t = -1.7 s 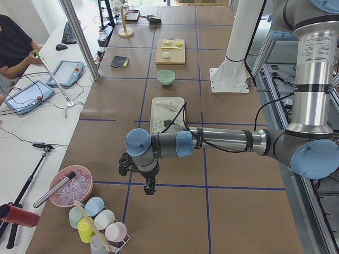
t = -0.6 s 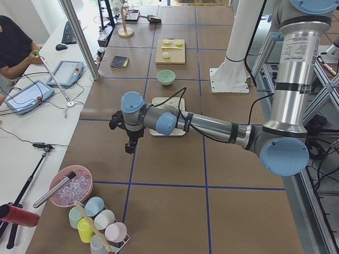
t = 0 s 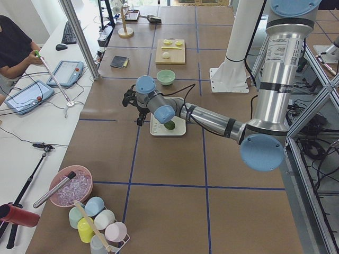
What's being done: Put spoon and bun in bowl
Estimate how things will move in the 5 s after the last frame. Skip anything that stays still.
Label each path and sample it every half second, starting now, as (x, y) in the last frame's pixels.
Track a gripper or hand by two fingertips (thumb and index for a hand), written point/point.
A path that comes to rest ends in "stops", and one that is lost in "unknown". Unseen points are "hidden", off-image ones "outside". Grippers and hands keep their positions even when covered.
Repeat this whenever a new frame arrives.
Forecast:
person's hand: (37, 52)/(42, 58) (37, 52)/(42, 58) (37, 52)/(42, 58) (37, 52)/(42, 58) (37, 51)/(41, 53) stops
robot's left gripper: (141, 124)/(147, 111) (151, 112)/(155, 100) (157, 108)/(160, 97) (160, 108)/(163, 99) (161, 110)/(163, 100) (163, 109)/(165, 100) (163, 109)/(165, 101) (164, 109)/(166, 102) (164, 108)/(165, 103) (164, 107)/(165, 105) (165, 102)/(166, 100)
robot's right gripper: (160, 5)/(160, 1) (160, 12)/(161, 9) (161, 20)/(162, 17) (161, 26)/(162, 22) (162, 31)/(163, 27) (164, 36)/(164, 31) (164, 39)/(164, 34) (164, 41)/(165, 36) (164, 41)/(165, 36) (164, 42)/(164, 37) (164, 44)/(164, 39)

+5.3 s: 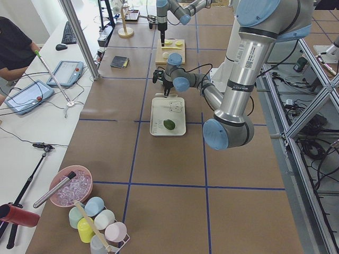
white spoon: (166, 95) (164, 83) (163, 74) (163, 73) (162, 71) (162, 73) (162, 74) stops
robot's left gripper: (165, 97)/(166, 95) (164, 83)/(164, 81) (163, 75)/(163, 73) (163, 74)/(163, 72) (162, 72)/(162, 70) (163, 73)/(162, 71) (162, 74)/(161, 71) (161, 76)/(159, 71) (160, 78)/(158, 67) (151, 83)/(151, 72) (137, 93)/(140, 83)
robot's right gripper: (164, 47)/(164, 42) (164, 55)/(165, 49) (166, 59)/(165, 53) (166, 59)/(166, 53) (166, 58)/(166, 56) (165, 55)/(165, 53) (164, 53)/(164, 52) (163, 52)/(163, 52) (161, 53)/(161, 52) (161, 56)/(161, 55) (164, 66)/(163, 65)

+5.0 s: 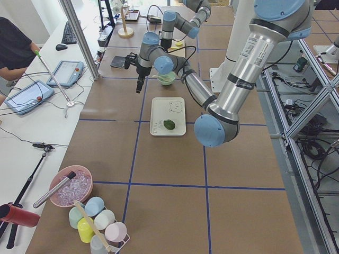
robot's left gripper: (137, 93)/(140, 83) (125, 109)/(131, 99) (120, 127)/(129, 116) (122, 139)/(132, 128) (123, 156)/(134, 143) (127, 168)/(137, 152) (137, 173)/(144, 156) (141, 177)/(148, 159) (141, 177)/(148, 159) (143, 178)/(149, 160) (145, 181)/(151, 163)
robot's right gripper: (164, 66)/(163, 65) (164, 72)/(164, 71) (165, 73)/(164, 68) (165, 72)/(164, 67) (164, 72)/(163, 66) (163, 65)/(163, 59) (163, 48)/(162, 42) (162, 28)/(161, 23) (166, 11)/(164, 6) (171, 3)/outside (172, 1)/outside

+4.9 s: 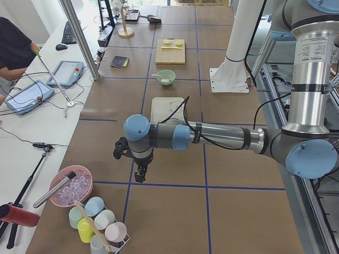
robot's left gripper: (143, 179)/(150, 161) (149, 188)/(155, 169) (152, 191)/(157, 172) (152, 191)/(157, 172) (151, 189)/(155, 170) (149, 190)/(153, 170) (148, 189)/(152, 170) stops

